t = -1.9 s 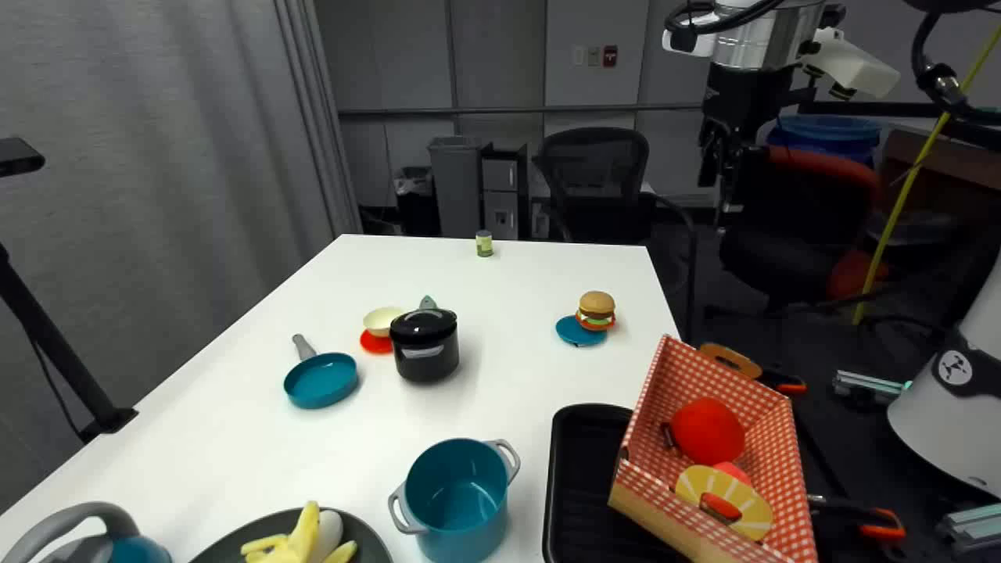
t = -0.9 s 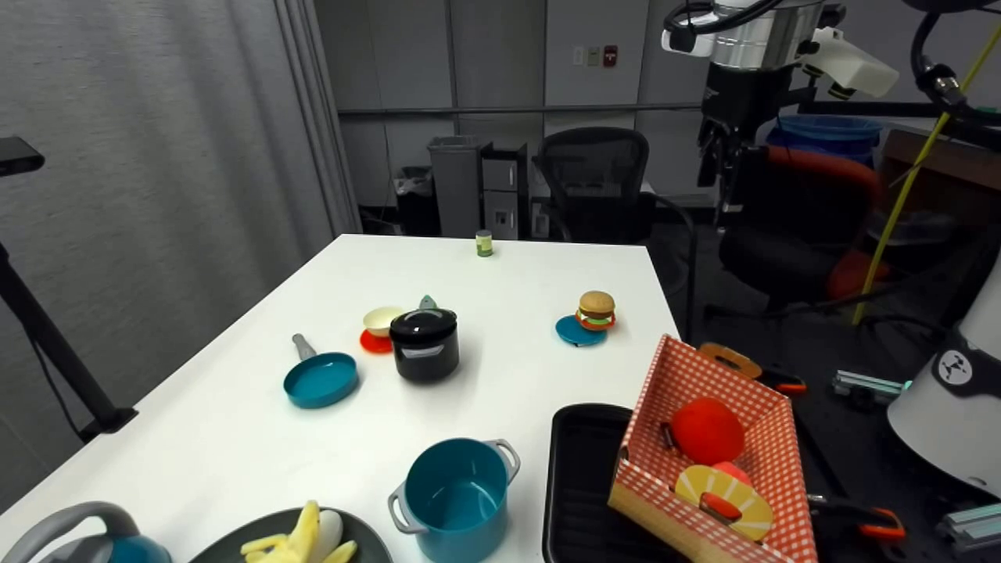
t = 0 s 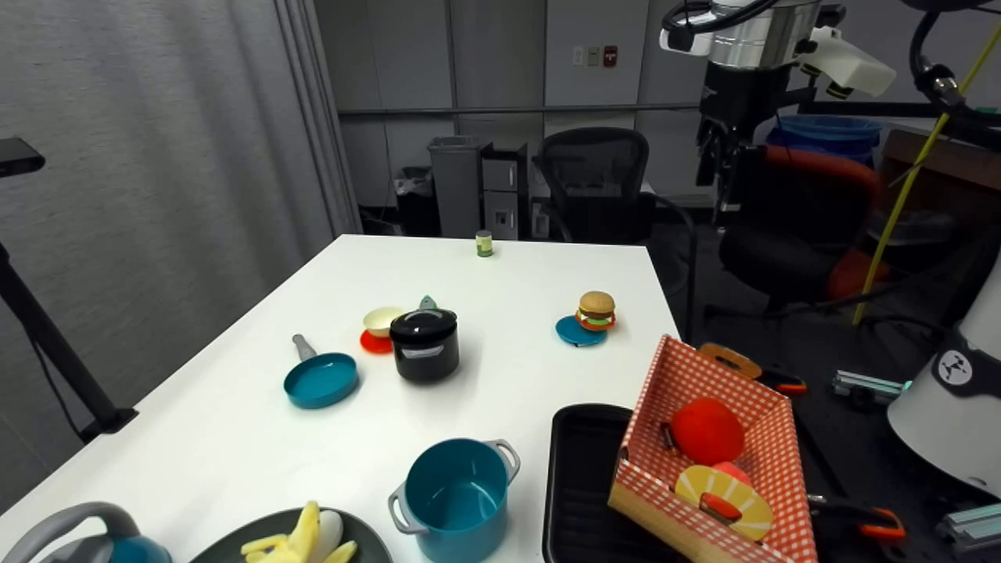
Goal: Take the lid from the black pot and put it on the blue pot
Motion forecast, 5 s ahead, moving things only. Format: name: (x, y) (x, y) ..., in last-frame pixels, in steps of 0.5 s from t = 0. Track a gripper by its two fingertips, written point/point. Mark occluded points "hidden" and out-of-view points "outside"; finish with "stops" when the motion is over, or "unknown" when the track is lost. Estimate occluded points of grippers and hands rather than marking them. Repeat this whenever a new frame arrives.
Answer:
gripper: (703, 183)/(719, 221) (686, 196)/(701, 234) (631, 209)/(643, 248) (567, 219)/(568, 259) (514, 234)/(504, 271) (479, 248)/(464, 281) (456, 255)/(440, 287) (447, 273)/(432, 305) (437, 282)/(423, 313) (427, 284)/(414, 310) (433, 298)/(420, 328)

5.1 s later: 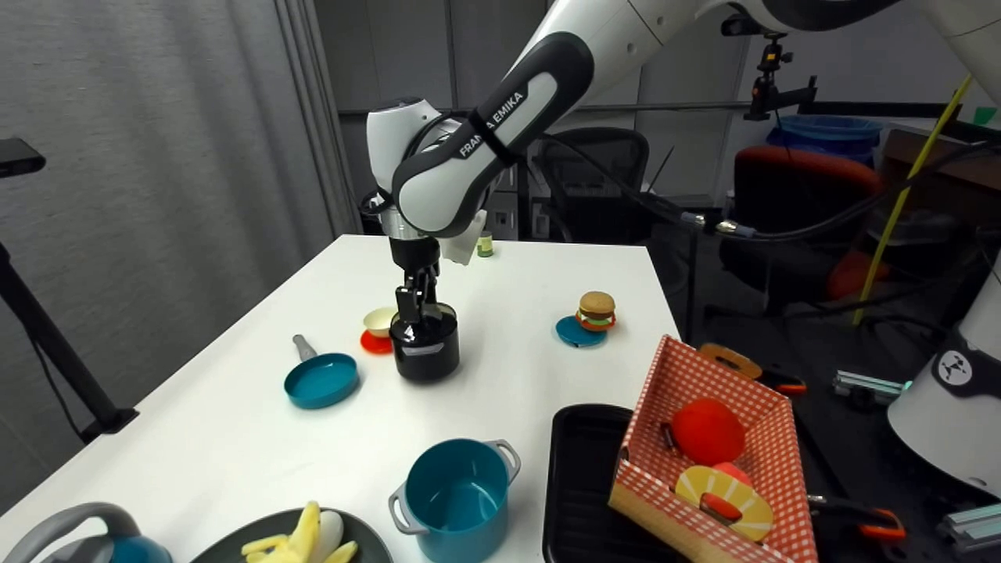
smoked glass pot lid: (424, 322) (425, 317) (425, 313) (430, 309) (436, 313) (457, 364) (467, 400) (474, 434) (467, 467) (445, 485) (446, 470)
gripper: (431, 301)/(419, 327) (424, 308)/(421, 316) (427, 304)/(425, 310) (420, 299)/(417, 305) (437, 296)/(434, 303) (456, 348)/(455, 357) (470, 384)/(471, 396) (478, 414)/(480, 426) (464, 447)/(466, 461) (438, 464)/(439, 478) (441, 452)/(441, 465)

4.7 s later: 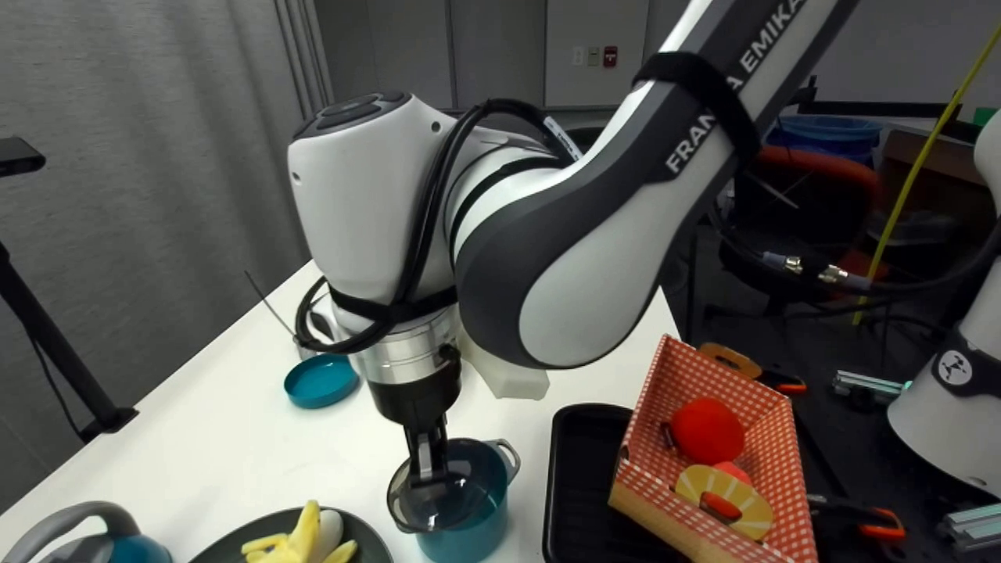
smoked glass pot lid: (440, 488) (450, 462) (455, 459) (456, 463) (455, 467) stops
gripper: (437, 465)/(438, 478) (444, 443)/(445, 456) (452, 440)/(452, 452) (451, 442)/(451, 454) (447, 454)/(448, 467) (451, 455)/(452, 476) (456, 436)/(460, 496) (450, 414)/(453, 484) (467, 330)/(463, 389) (566, 271)/(559, 317) (656, 267)/(653, 311)

